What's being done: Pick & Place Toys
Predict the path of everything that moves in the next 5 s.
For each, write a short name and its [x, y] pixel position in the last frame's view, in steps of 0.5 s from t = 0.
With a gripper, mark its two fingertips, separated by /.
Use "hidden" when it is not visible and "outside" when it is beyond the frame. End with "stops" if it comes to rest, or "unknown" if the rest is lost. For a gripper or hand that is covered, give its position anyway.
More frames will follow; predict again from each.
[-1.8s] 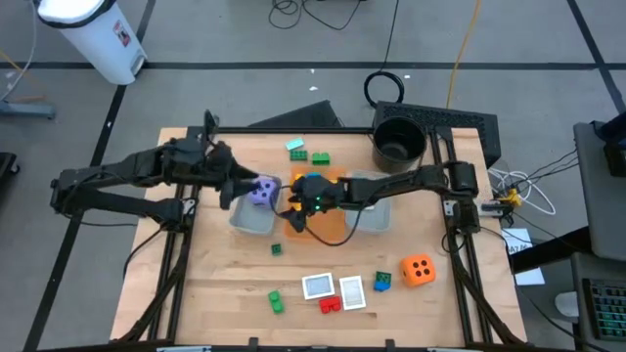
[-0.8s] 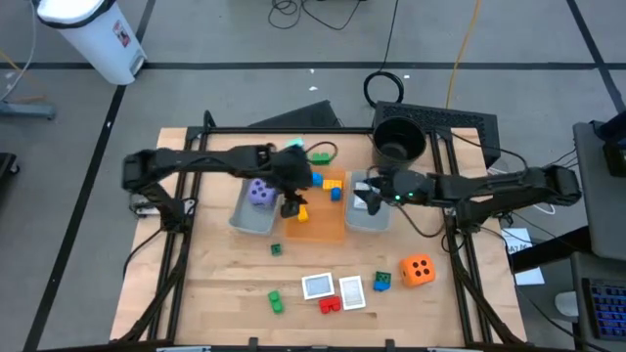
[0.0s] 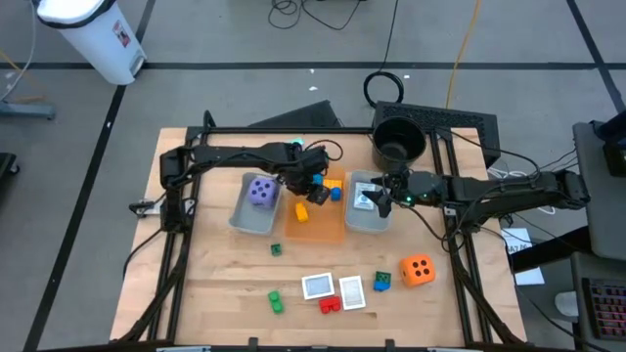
yellow toy brick: [301, 212] [301, 212] [301, 212] [301, 212] [301, 212] [301, 212] hidden hidden hidden [350, 172] [357, 176]
robot's left gripper: [307, 195]/[317, 200] [304, 197]/[309, 208] [304, 199]/[309, 211] [301, 200]/[307, 219] [298, 199]/[303, 219] [296, 204]/[301, 223] [297, 205]/[301, 219] [319, 168]/[322, 186] [334, 165]/[335, 184] [354, 167]/[354, 188] [367, 167]/[367, 188]
robot's right gripper: [362, 191]/[370, 181] [362, 192]/[370, 181] [362, 192]/[370, 182] [362, 192]/[371, 182] [363, 192]/[371, 182] [363, 193]/[371, 183] [363, 193]/[371, 184] [357, 183]/[361, 178] [343, 180]/[346, 179] [343, 178]/[341, 175] [351, 184]/[343, 179]

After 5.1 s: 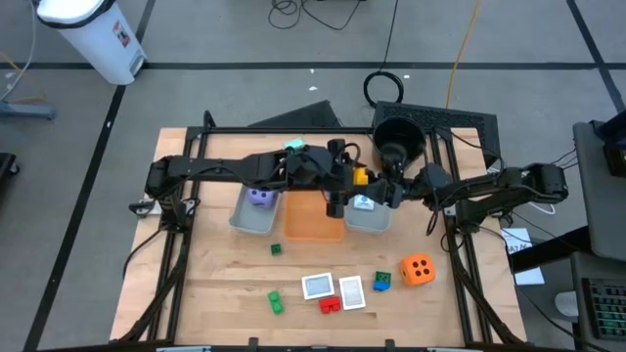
yellow toy brick: [359, 177] [358, 185] [357, 182] [356, 179] [352, 178] [345, 180] [338, 183] [338, 182] [338, 182] [339, 182] [331, 181]
robot's left gripper: [367, 169]/[366, 190] [365, 171]/[364, 193] [365, 169]/[364, 191] [363, 162]/[365, 189] [350, 139]/[355, 167] [339, 156]/[341, 173] [340, 168]/[342, 184] [340, 174]/[341, 189] [340, 179]/[341, 186] stops
robot's right gripper: [352, 185]/[344, 180] [357, 183]/[346, 180] [355, 184]/[347, 181] [353, 183]/[348, 180] [345, 186]/[342, 183] [332, 191]/[332, 185] stops

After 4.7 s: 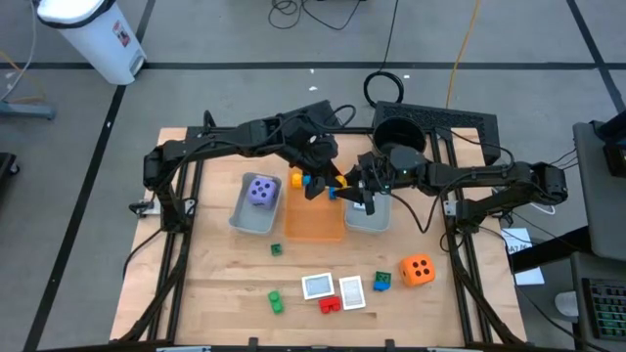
yellow toy brick: [339, 182] [325, 180] [310, 178] [307, 191] hidden hidden hidden [295, 196] stops
robot's left gripper: [342, 178]/[342, 184] [333, 174]/[334, 180] [311, 170]/[312, 176] [309, 184]/[311, 190] [307, 188]/[309, 193] [304, 183]/[307, 188] [298, 194]/[300, 200] [298, 191]/[298, 197] stops
robot's right gripper: [333, 193]/[332, 184] [335, 192]/[334, 181] [339, 190]/[339, 180] [350, 188]/[350, 181] [352, 187]/[352, 180] [351, 185]/[352, 179] [351, 184]/[352, 177] [351, 179]/[353, 173] stops

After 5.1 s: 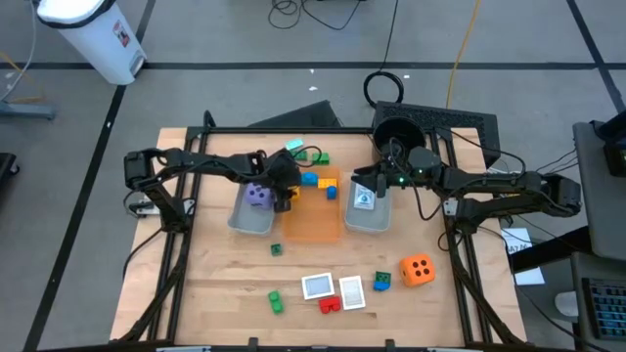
robot's left gripper: [297, 186]/[297, 194] [297, 182]/[298, 194] [308, 155]/[311, 168] [311, 123]/[318, 136] [312, 135]/[318, 145] [317, 128]/[324, 134] [309, 109]/[314, 115] [287, 90]/[289, 97] [281, 94]/[281, 100] stops
robot's right gripper: [351, 177]/[354, 171] [351, 177]/[354, 171] [351, 177]/[354, 171] [351, 170]/[354, 163] [353, 150]/[354, 143] [340, 151]/[340, 141] [322, 148]/[325, 136] [314, 157]/[317, 145] [318, 158]/[322, 146] [323, 163]/[326, 152] [321, 161]/[324, 151]

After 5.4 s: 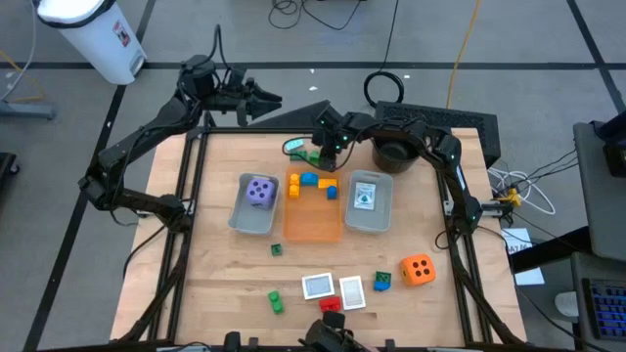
green toy brick: [319, 157] [319, 157] [324, 151] [318, 120] [307, 122] [308, 119] [312, 111] [320, 103] [327, 100] [327, 102] [325, 106]
robot's left gripper: [282, 99]/[281, 105] [282, 100]/[281, 106] [282, 99]/[281, 106] [282, 98]/[281, 104] [290, 104]/[289, 116] [289, 104]/[283, 118] [294, 92]/[288, 107] [314, 79]/[306, 93] [323, 86]/[313, 101] [320, 91]/[308, 107] [322, 95]/[310, 109]
robot's right gripper: [322, 163]/[324, 155] [323, 162]/[324, 158] [324, 153]/[325, 150] [318, 122]/[320, 118] [310, 124]/[310, 120] [309, 124]/[307, 122] [320, 108]/[316, 106] [331, 101]/[326, 100] [337, 97]/[331, 96] [338, 100]/[333, 100] [334, 104]/[329, 104]

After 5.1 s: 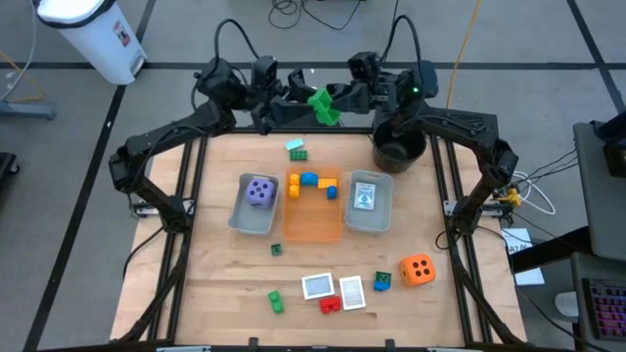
green toy brick: [324, 107] [325, 107] [325, 107] [322, 103] [319, 98] [323, 105] [331, 134] [323, 165] [317, 183] hidden hidden
robot's left gripper: [323, 96]/[312, 108] [319, 98]/[315, 104] [319, 99]/[314, 106] [319, 97]/[314, 103] [316, 93]/[311, 100] [318, 94]/[315, 99] [330, 127]/[330, 133] [323, 160]/[325, 166] [312, 184]/[314, 190] [306, 199]/[307, 205] [312, 191]/[312, 197]
robot's right gripper: [333, 105]/[328, 105] [332, 106]/[327, 106] [333, 106]/[326, 106] [336, 100]/[326, 99] [344, 86]/[334, 85] [373, 72]/[362, 67] [361, 108]/[355, 101] [365, 147]/[363, 137] [367, 160]/[366, 151] [376, 173]/[377, 166] [376, 176]/[377, 169]

